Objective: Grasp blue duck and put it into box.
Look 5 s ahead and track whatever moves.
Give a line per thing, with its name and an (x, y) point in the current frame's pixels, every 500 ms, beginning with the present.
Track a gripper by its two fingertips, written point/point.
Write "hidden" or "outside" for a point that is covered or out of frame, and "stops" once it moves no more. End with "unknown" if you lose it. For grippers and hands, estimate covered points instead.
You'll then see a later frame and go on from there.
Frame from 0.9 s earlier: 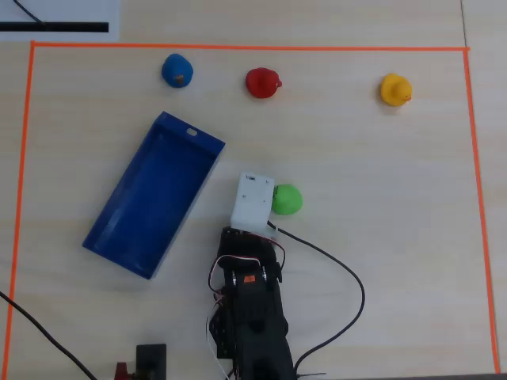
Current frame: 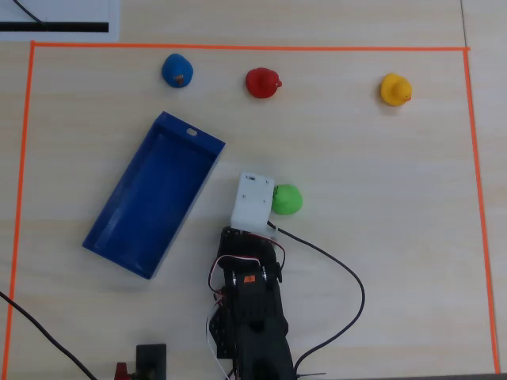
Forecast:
gripper: (242, 234)/(236, 233) (242, 234)/(236, 233) (242, 234)/(236, 233) (242, 235)/(242, 235) (256, 198)/(233, 191) (218, 83)/(182, 70) (198, 76)/(165, 63) (193, 79)/(162, 67) (193, 79)/(187, 76) (160, 147)/(152, 145) (182, 195)/(161, 191)

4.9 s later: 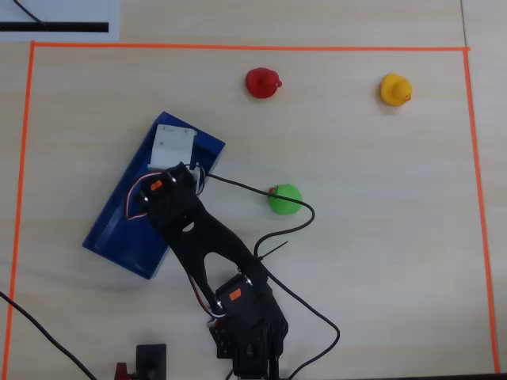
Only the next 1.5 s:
gripper: (174, 203)/(164, 201) (246, 127)/(226, 118) (259, 168)/(259, 168) (247, 220)/(247, 220)

